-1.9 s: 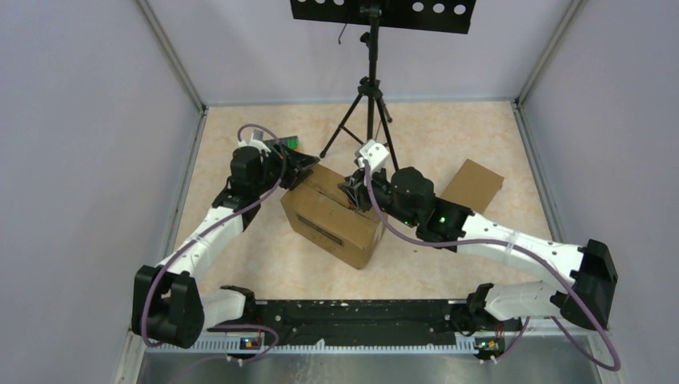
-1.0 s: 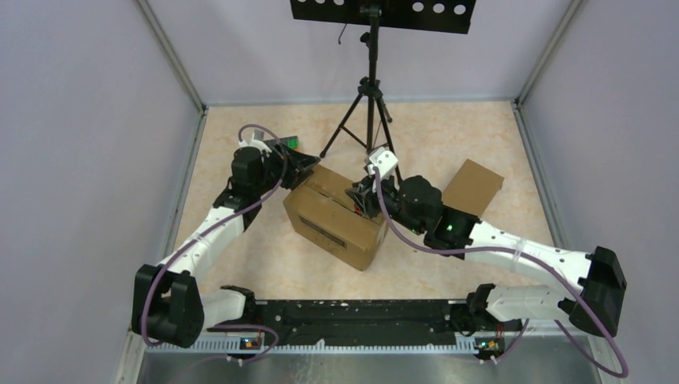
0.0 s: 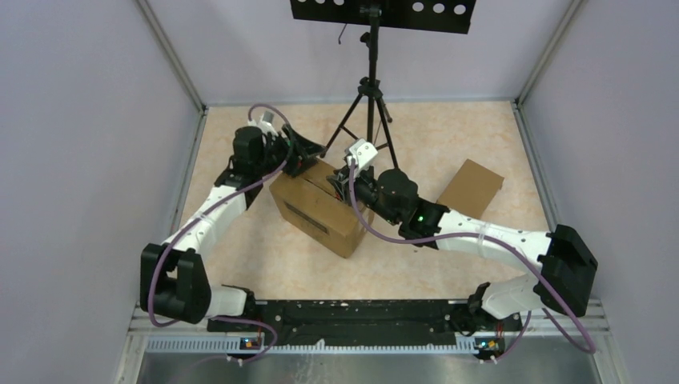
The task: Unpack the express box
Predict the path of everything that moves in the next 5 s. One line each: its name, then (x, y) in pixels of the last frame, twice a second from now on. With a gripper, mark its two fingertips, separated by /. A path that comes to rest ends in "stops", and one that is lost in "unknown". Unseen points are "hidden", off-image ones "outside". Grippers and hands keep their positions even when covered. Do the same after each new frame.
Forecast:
large cardboard box: (321, 207) (324, 209) (326, 211) (329, 213) (332, 214) stops
red utility knife: (339, 191) (342, 193) (347, 196) (353, 198) (357, 199) (360, 200) (362, 201) (364, 203) (366, 204) (369, 208) (374, 210)
robot's right gripper: (329, 175)/(333, 172) (332, 177)/(335, 174) (338, 179)/(342, 176) (342, 182)/(345, 179) (346, 182)/(350, 179) (350, 184)/(354, 180) (352, 186)/(356, 182) (355, 185)/(358, 182) (354, 188)/(357, 184) (357, 192)/(360, 188) (365, 194)/(368, 190)

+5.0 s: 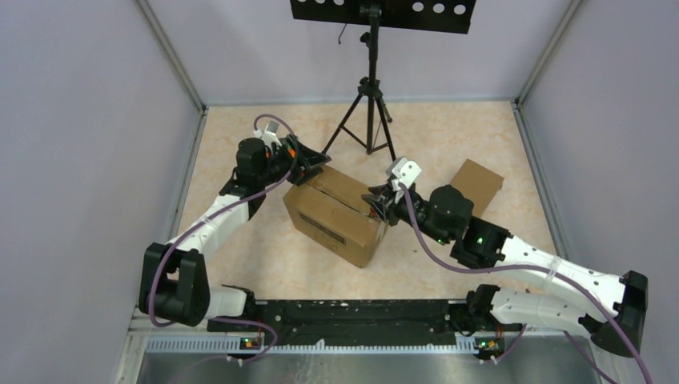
large cardboard box: (335, 215) (335, 215) (336, 215) (337, 215) (338, 214) (342, 213) (345, 212) (346, 213) (347, 215) (336, 212) (322, 207)
red utility knife: (375, 210) (380, 210) (382, 210) (386, 209) (390, 209) (393, 206) (396, 203) (407, 200) (422, 196) (404, 196) (382, 189)
robot's left gripper: (320, 168)/(328, 158) (320, 168)/(328, 158) (320, 169)/(328, 158) (320, 169)/(328, 158) (320, 168)/(328, 157) (320, 165)/(329, 155) (322, 159)/(333, 149) (324, 165)/(336, 155) (304, 161)/(322, 155) (278, 171)/(293, 166) (272, 166)/(290, 160)
robot's right gripper: (365, 194)/(368, 190) (370, 195)/(373, 191) (372, 194)/(376, 190) (378, 195)/(381, 192) (385, 195)/(389, 191) (396, 190)/(400, 187) (401, 183)/(406, 181) (398, 181)/(402, 179) (429, 173)/(434, 173) (405, 198)/(410, 198) (380, 171)/(384, 171)

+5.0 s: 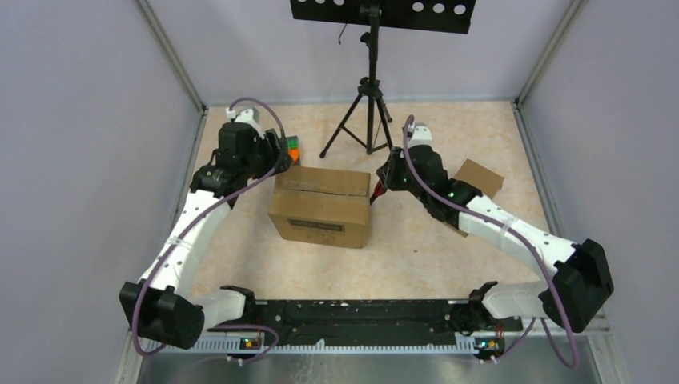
red utility knife: (380, 189) (411, 181) (407, 184) (401, 187) (400, 186) stops
robot's left gripper: (274, 163)/(292, 158) (309, 165)/(339, 169) (314, 176)/(344, 195) (335, 201)/(350, 234) (331, 194)/(348, 225) (333, 192)/(351, 221) (313, 176)/(341, 197) (255, 174)/(286, 168) (273, 192)/(294, 180) stops
robot's right gripper: (381, 170)/(385, 170) (423, 164)/(426, 165) (422, 169)/(423, 170) (416, 173)/(417, 175) (419, 173)/(420, 175) (415, 172)/(416, 173) stops

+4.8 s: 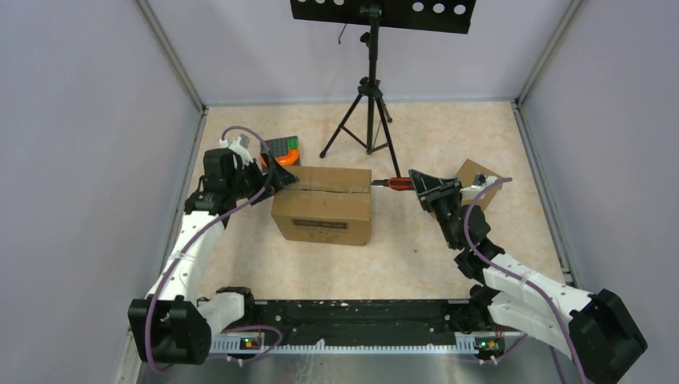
red utility knife: (396, 184) (396, 186) (393, 186) (388, 186) (385, 185) (383, 180) (387, 180) (383, 180) (380, 179) (376, 169) (372, 160)
robot's left gripper: (276, 189)/(296, 177) (276, 189)/(296, 178) (280, 189)/(299, 177) (277, 189)/(297, 177) (271, 192)/(292, 180) (275, 191)/(292, 182) (278, 192)/(295, 184) (275, 193)/(293, 183) (260, 180)/(286, 171) (264, 172)/(280, 168) (262, 169)/(269, 167)
robot's right gripper: (412, 171)/(413, 173) (412, 174)/(413, 176) (408, 175)/(408, 177) (402, 173)/(402, 175) (400, 173)/(401, 176) (393, 168)/(394, 170) (397, 167)/(398, 170) (384, 170)/(385, 171) (381, 163)/(383, 165) (379, 157)/(381, 159) (376, 142)/(378, 144)

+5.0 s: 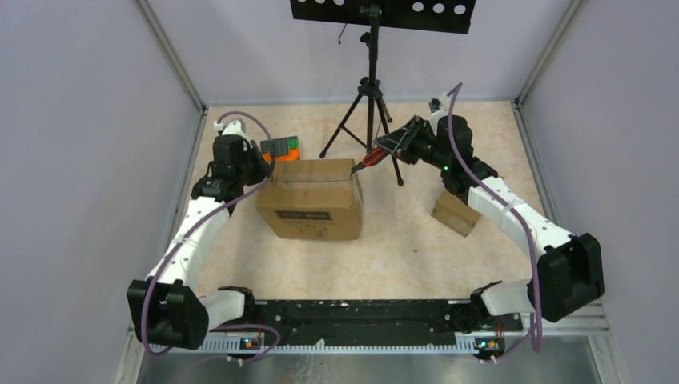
large cardboard box: (310, 199) (313, 193) (316, 185) (313, 183) (307, 183) (309, 198) (312, 213) (323, 210) (332, 207) (322, 214) (314, 220)
red utility knife: (371, 159) (379, 156) (386, 155) (377, 153) (365, 152) (365, 153) (365, 154) (364, 158) (363, 161) (350, 165) (341, 169)
robot's left gripper: (262, 169)/(269, 166) (255, 169)/(259, 167) (262, 214)/(266, 211) (265, 215)/(270, 211) (246, 224)/(257, 217) (241, 221)/(250, 214) (277, 235)/(283, 228) (306, 242)/(315, 235) (266, 201)/(283, 192) (265, 174)/(280, 169) (292, 186)/(299, 182)
robot's right gripper: (376, 142)/(378, 144) (375, 136)/(378, 138) (391, 135)/(394, 136) (378, 141)/(382, 141) (366, 130)/(370, 130) (350, 141)/(354, 140) (364, 133)/(369, 133) (358, 146)/(362, 144) (355, 148)/(359, 147) (348, 148)/(352, 146) (330, 156)/(333, 153)

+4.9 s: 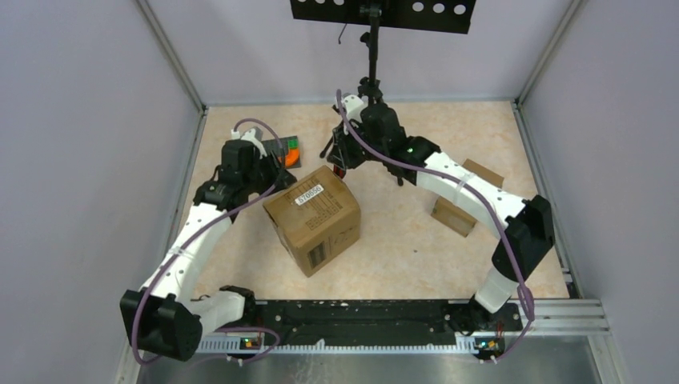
large cardboard box: (313, 220) (317, 224) (320, 228) (320, 228) (327, 228) (338, 227) stops
red utility knife: (339, 169) (345, 169) (351, 170) (329, 198) (318, 217) (316, 225) (316, 223) (315, 223) (315, 227) stops
robot's left gripper: (288, 181)/(296, 178) (297, 187)/(305, 183) (269, 158)/(293, 150) (289, 186)/(308, 190) (316, 200)/(328, 201) (321, 198)/(333, 195) stops
robot's right gripper: (329, 158)/(332, 156) (348, 127)/(353, 125) (344, 149)/(347, 145) (308, 191)/(311, 187) (308, 195)/(310, 191) (303, 221)/(305, 216) (302, 212)/(305, 206) (300, 216)/(302, 210) (299, 223)/(302, 218) stops

